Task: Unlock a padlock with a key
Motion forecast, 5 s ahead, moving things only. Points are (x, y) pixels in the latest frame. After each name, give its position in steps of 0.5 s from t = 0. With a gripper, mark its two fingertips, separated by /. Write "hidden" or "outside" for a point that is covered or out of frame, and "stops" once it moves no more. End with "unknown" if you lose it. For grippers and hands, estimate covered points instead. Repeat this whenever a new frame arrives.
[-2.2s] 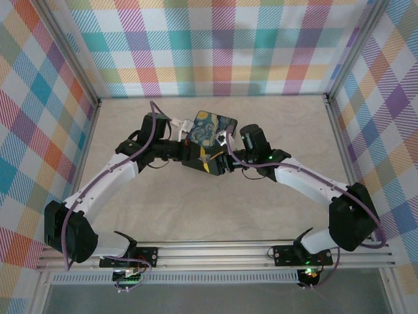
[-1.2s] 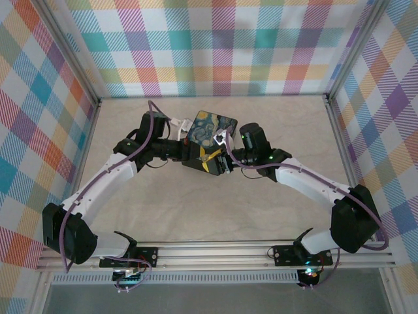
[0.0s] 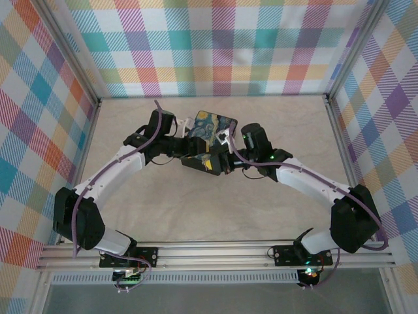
small silver keys on a ring: (204, 164) (215, 159) (216, 156) (216, 156) (216, 156) (216, 157) (216, 157) (219, 157) (223, 157) (226, 158) (228, 159)
robot's left gripper: (203, 151)/(209, 150) (201, 155)/(208, 151) (210, 161)/(214, 156) (211, 157)/(214, 153) (214, 159)/(217, 155) (215, 158)/(217, 155) (215, 157)/(216, 156) (215, 156)/(215, 156) (220, 157)/(220, 157) (222, 163)/(222, 163) (223, 164)/(223, 164)
robot's right gripper: (208, 159)/(208, 159) (217, 155)/(217, 155) (218, 149)/(219, 150) (218, 149)/(219, 150) (218, 149)/(218, 150) (217, 149)/(217, 150) (217, 149)/(217, 149) (220, 151)/(222, 153) (228, 150)/(233, 152) (231, 152)/(235, 150) (229, 154)/(231, 151)

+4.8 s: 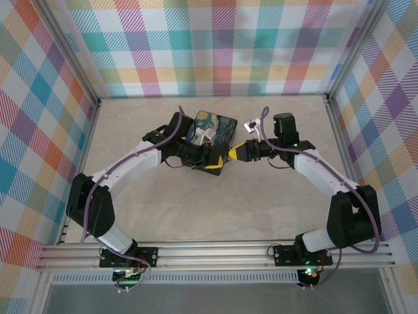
small silver keys on a ring: (227, 158) (228, 160) (229, 162) (228, 162) (226, 163) (223, 164) (222, 163) stops
robot's left gripper: (223, 164)/(223, 164) (224, 163)/(224, 163) (224, 163)/(224, 163) (224, 163)/(224, 163) (221, 160)/(221, 160) (218, 156)/(222, 153) (217, 157)/(221, 156) (218, 155)/(221, 154) (217, 156)/(220, 155) (216, 156)/(219, 155) (213, 157)/(216, 155)
robot's right gripper: (229, 152)/(232, 149) (228, 156)/(230, 154) (228, 157)/(229, 155) (228, 157)/(228, 156) (228, 160)/(229, 160) (227, 159)/(227, 159) (225, 156)/(225, 156) stops

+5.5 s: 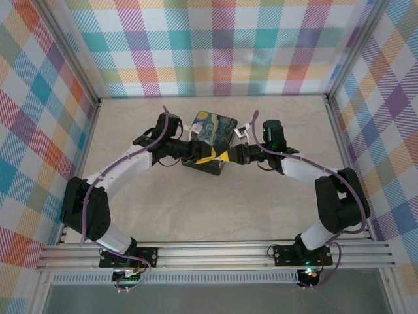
robot's right gripper: (221, 154)/(221, 154) (219, 152)/(219, 152) (218, 154)/(218, 154) (221, 153)/(224, 152) (215, 160)/(220, 151) (218, 158)/(224, 150) (219, 154)/(222, 149) (219, 153)/(220, 152) (221, 157)/(221, 157) (221, 161)/(221, 161) (218, 162)/(218, 162)

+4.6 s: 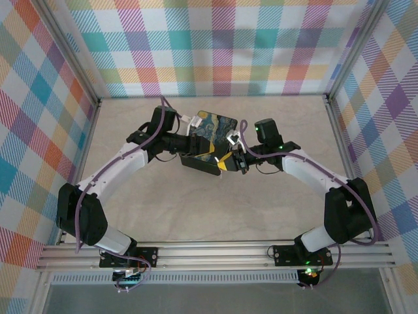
small silver keys on a ring: (219, 167) (218, 166) (218, 165) (218, 165) (219, 161) (220, 151) stops
robot's left gripper: (212, 150)/(214, 149) (213, 154)/(215, 154) (215, 155)/(217, 156) (218, 160)/(218, 160) (217, 155)/(217, 155) (217, 144)/(217, 144) (219, 140)/(219, 140) (219, 142)/(219, 142) (218, 142)/(218, 142) (217, 139)/(217, 139) (209, 143)/(217, 139)
robot's right gripper: (219, 162)/(219, 162) (217, 161)/(217, 161) (217, 163)/(217, 163) (216, 162)/(216, 162) (222, 161)/(223, 159) (223, 144)/(226, 145) (220, 142)/(224, 144) (219, 141)/(221, 142) (219, 142)/(220, 143) (218, 139)/(218, 139) (222, 142)/(222, 142)

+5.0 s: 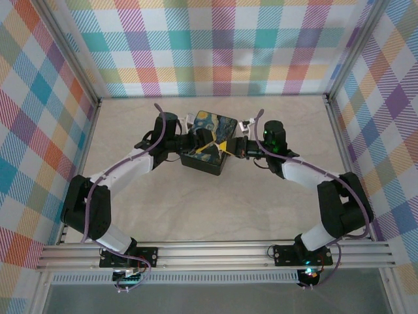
small silver keys on a ring: (218, 149) (253, 148) (266, 153) (266, 158) (264, 160) (263, 160) (262, 160) (260, 159) (259, 157) (254, 161) (241, 171)
Starry Night patterned tin box: (208, 143) (208, 143) (208, 143) (200, 138) (193, 135) (193, 135) (193, 135) (192, 133) (191, 132) (193, 136) (197, 141)
robot's left gripper: (209, 143)/(217, 139) (219, 158)/(234, 155) (234, 173)/(250, 171) (214, 164)/(228, 160) (192, 153)/(208, 150) (203, 158)/(219, 155) (205, 155)/(218, 151) (203, 153)/(212, 151) (204, 153)/(210, 152) (202, 159)/(208, 158) (206, 157)/(211, 156)
robot's right gripper: (222, 142)/(222, 142) (256, 143)/(256, 143) (272, 149)/(272, 149) (270, 154)/(270, 154) (269, 156)/(269, 156) (268, 156)/(268, 156) (267, 156)/(267, 156) (265, 156)/(265, 156) (264, 154)/(264, 154) (262, 154)/(262, 154) (244, 168)/(244, 168)

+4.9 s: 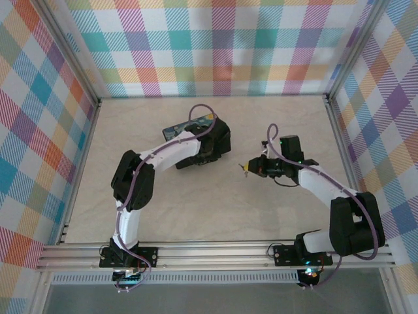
small silver keys on a ring: (244, 169) (231, 177) (226, 167) (223, 165) (221, 163) (241, 161) (263, 160) (265, 161) (264, 159) (261, 160) (255, 167)
Starry Night patterned tin box: (196, 140) (202, 144) (206, 151) (209, 154) (211, 158) (212, 158) (212, 158) (212, 158) (210, 156) (208, 152) (202, 151)
small black padlock: hidden (209, 154) (211, 156) (219, 166) (228, 175) hidden hidden hidden hidden hidden hidden
robot's left gripper: (206, 160)/(211, 158) (209, 154)/(214, 152) (211, 157)/(216, 155) (210, 156)/(215, 154) (211, 152)/(211, 152) (210, 174)/(226, 170) (226, 191)/(241, 188) (229, 178)/(242, 173) (222, 177)/(234, 172) (221, 175)/(227, 173) (207, 176)/(212, 175)
robot's right gripper: (247, 166)/(247, 166) (234, 169)/(234, 169) (227, 161)/(227, 161) (224, 160)/(224, 160) (222, 158)/(222, 158) (251, 156)/(251, 156) (268, 156)/(268, 156) (268, 158)/(268, 158) (267, 157)/(267, 157) (264, 157)/(264, 157) (261, 159)/(261, 159)

